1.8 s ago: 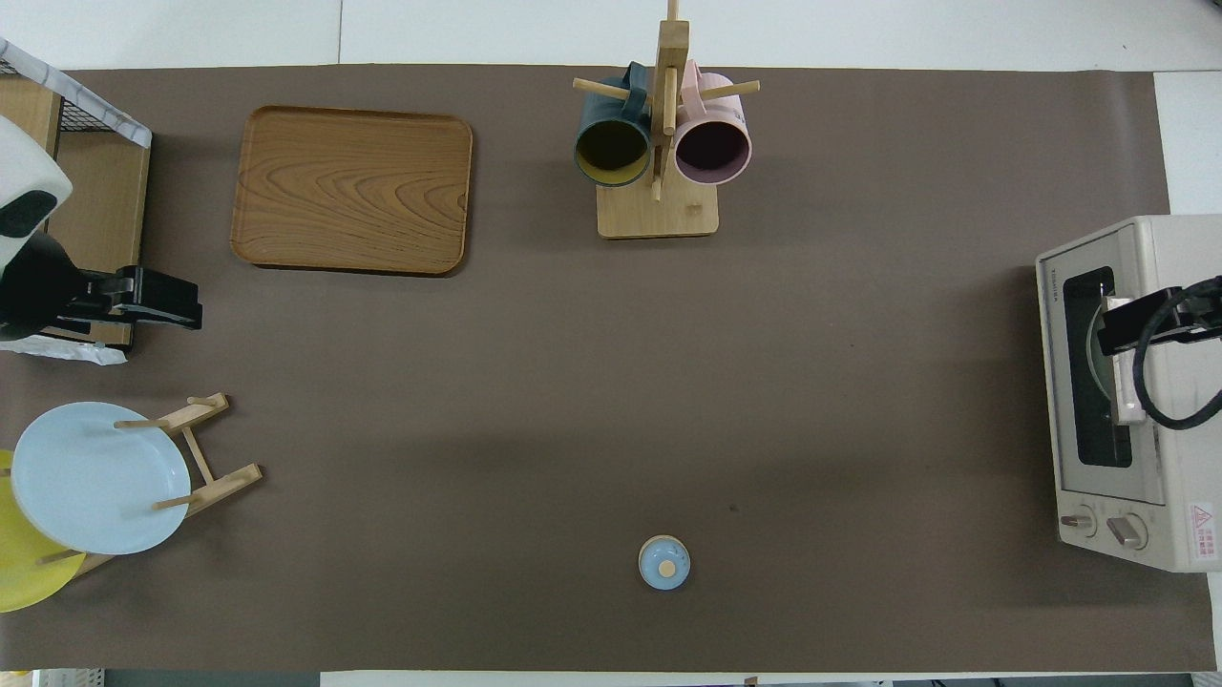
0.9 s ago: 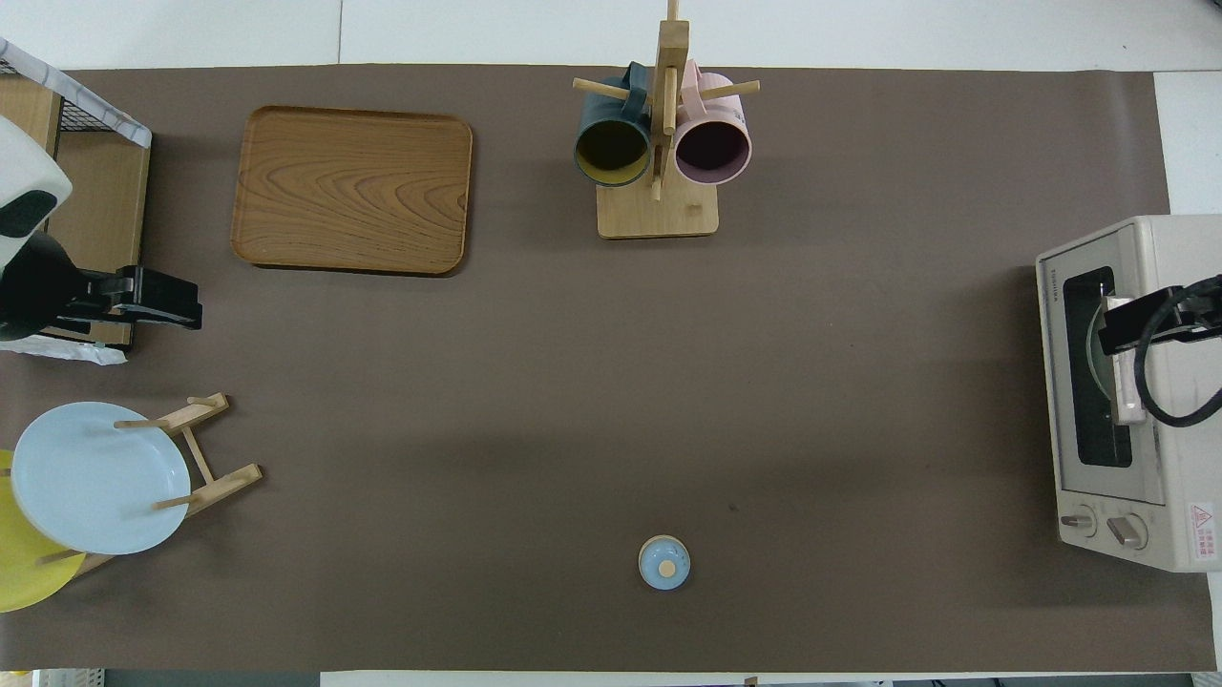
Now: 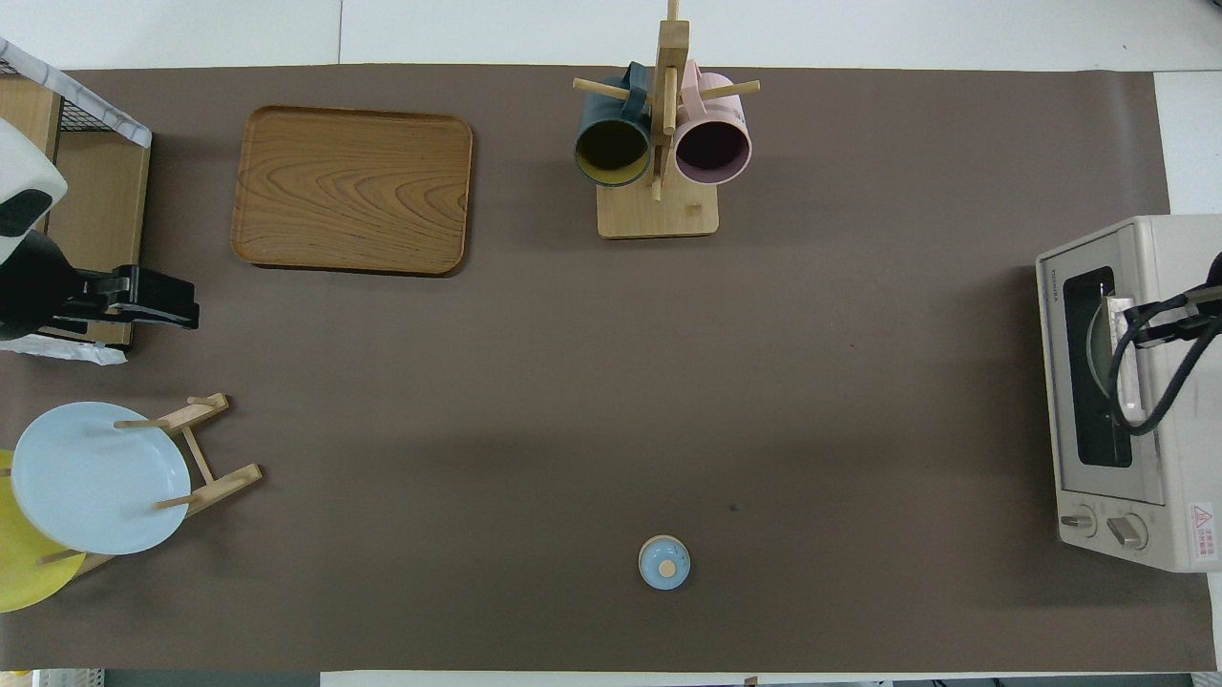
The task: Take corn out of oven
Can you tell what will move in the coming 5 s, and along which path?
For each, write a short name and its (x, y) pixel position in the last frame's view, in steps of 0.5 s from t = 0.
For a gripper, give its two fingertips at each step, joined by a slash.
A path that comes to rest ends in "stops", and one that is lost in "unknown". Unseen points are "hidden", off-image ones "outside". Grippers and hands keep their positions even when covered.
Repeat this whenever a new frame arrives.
oven door with glass window: (1098, 363) (1098, 363) (1098, 363) (1098, 363) (1098, 363) (1098, 363) (1093, 363) (1078, 364) (1056, 365) (1030, 367) (1011, 369)
robot's right gripper: (1145, 335)/(1143, 335) (1125, 355)/(1124, 356) (1148, 369)/(1147, 370) (1147, 372)/(1146, 372) (1145, 374)/(1144, 374) (1141, 374)/(1140, 374) (1129, 373)/(1128, 374) (1096, 374)/(1095, 374) (1046, 373)/(1045, 373) (1000, 371)/(999, 371) (957, 362)/(956, 362)

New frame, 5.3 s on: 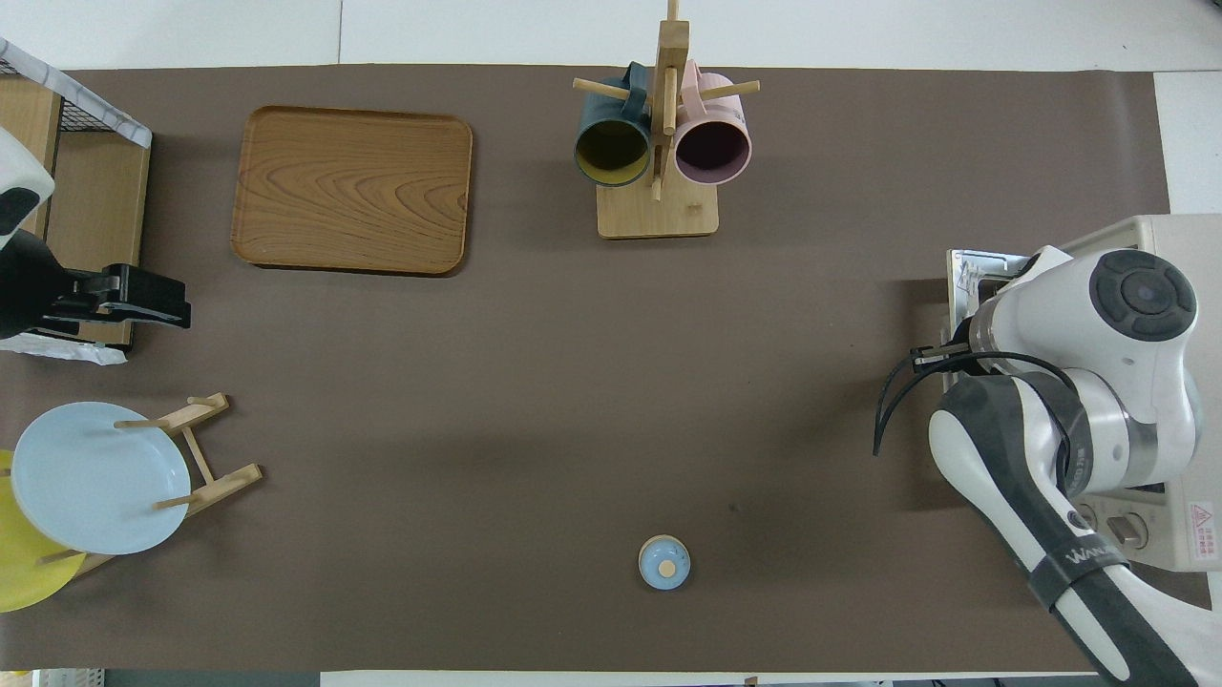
light green plate: hidden hidden (1086, 351) (1086, 351) (1086, 351) hidden (1086, 351) (1086, 351) (1081, 352) (1036, 364) (986, 378)
robot's right gripper: (940, 362)/(939, 363) (923, 364)/(922, 364) (915, 366)/(914, 366) (890, 367)/(889, 367) (906, 362)/(905, 362) (1030, 339)/(980, 348) (1041, 349)/(999, 357) (1037, 365)/(998, 372) (1021, 370)/(1018, 371) (977, 378)/(975, 378) (906, 402)/(904, 403)

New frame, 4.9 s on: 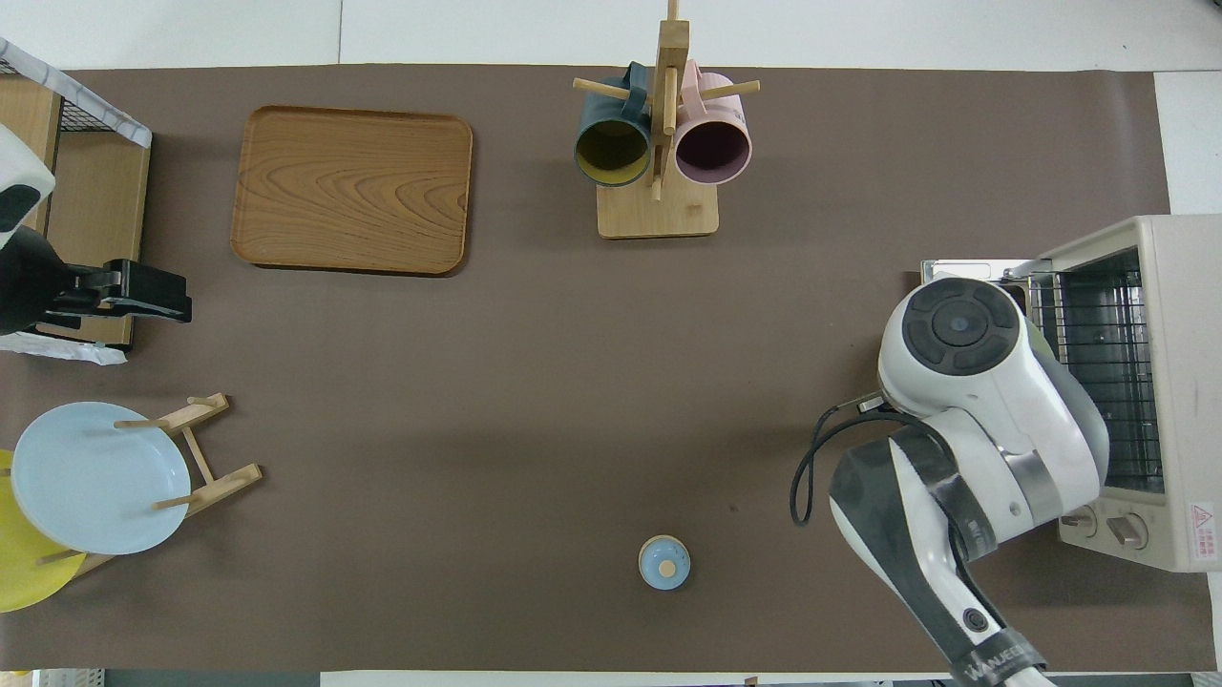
light green plate: (997, 374) (903, 408) (779, 444) (680, 446) (659, 429) (652, 421) stops
yellow corn cob: hidden (909, 406) (781, 445) (686, 446) (662, 429) (658, 421) stops
robot's left gripper: (177, 306)/(72, 314) (179, 306)/(74, 314) (178, 305)/(73, 313) (175, 305)/(70, 313) (175, 303)/(69, 311) (174, 300)/(69, 309) (175, 296)/(70, 304) (194, 299)/(89, 305) (313, 318)/(214, 322) (493, 351)/(405, 360) (620, 378)/(542, 382)
robot's right gripper: (916, 398)/(914, 399) (822, 433)/(820, 434) (712, 460)/(710, 460) (597, 447)/(595, 447) (583, 426)/(581, 426) (586, 427)/(583, 427) (584, 415)/(544, 417) (623, 407)/(577, 407) (841, 369)/(779, 371) (909, 380)/(892, 381) (891, 424)/(890, 425)

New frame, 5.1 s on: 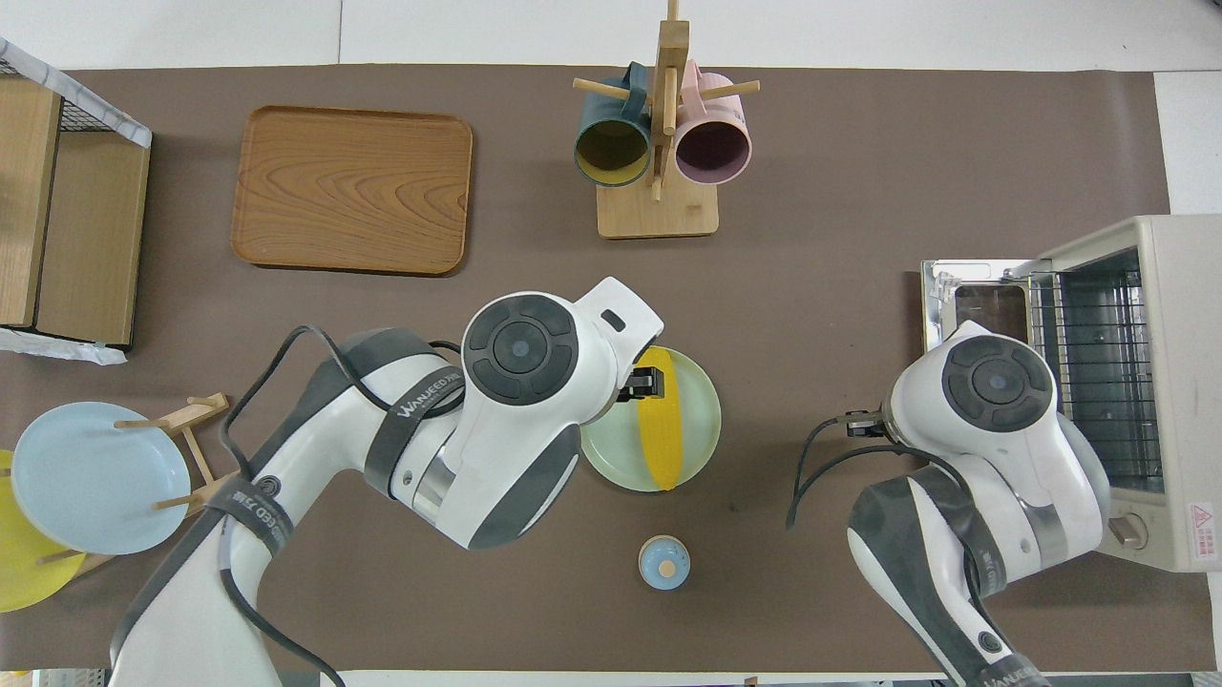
oven door with glass window: (985, 374) (985, 374) (987, 373) (998, 371) (1052, 365) (1093, 363) stops
yellow corn cob: (657, 418) (657, 418) (661, 418) (661, 418) (661, 418) (659, 418) (655, 418) (574, 385) (479, 330) (409, 240) (395, 197)
robot's left gripper: (642, 387)/(566, 389) (674, 399)/(604, 399) (686, 410)/(617, 408) (683, 405)/(615, 403) (685, 405)/(618, 404) (687, 406)/(626, 406) (675, 406)/(636, 407) (609, 373)/(567, 379) (460, 288)/(416, 296) (405, 219)/(365, 224) (407, 182)/(369, 186)
robot's right gripper: (892, 428)/(892, 428) (901, 431)/(900, 431) (921, 431)/(920, 431) (953, 420)/(952, 421) (1066, 404)/(1065, 404) (1145, 405)/(1144, 406) (1150, 423)/(1149, 424) (1096, 412)/(1095, 412) (1029, 398)/(1028, 399) (1028, 388)/(1027, 388) (1043, 363)/(1004, 368)

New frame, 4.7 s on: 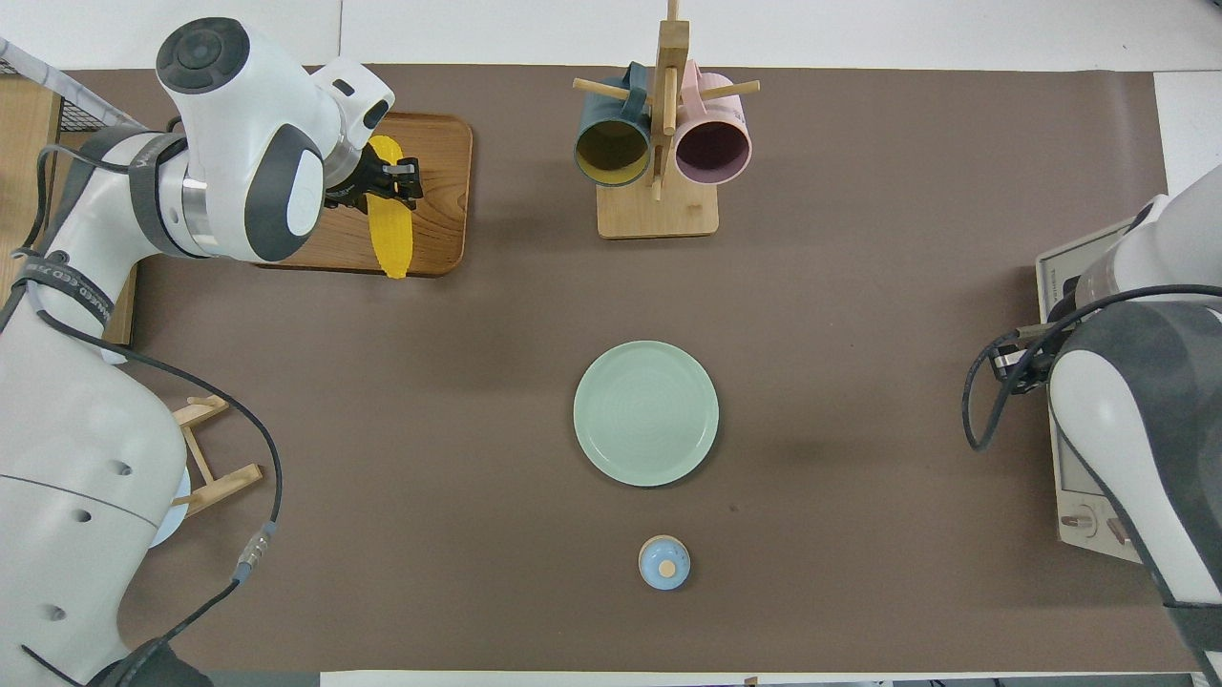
yellow corn cob: (389, 206) (398, 192) (402, 182) stops
robot's left gripper: (405, 198)/(366, 203) (415, 176)/(378, 180) (418, 176)/(381, 179) (425, 168)/(367, 172) (391, 139)/(322, 148) (314, 167)/(233, 181) (228, 238)/(130, 254) (208, 352)/(107, 369) (207, 331)/(102, 344) (202, 329)/(95, 342) (199, 328)/(94, 337)
robot's right gripper: (1021, 383)/(1015, 384) (1065, 356)/(1002, 363) (1113, 354)/(1018, 362) (1142, 345)/(1045, 350) (1196, 337)/(1090, 340) stops

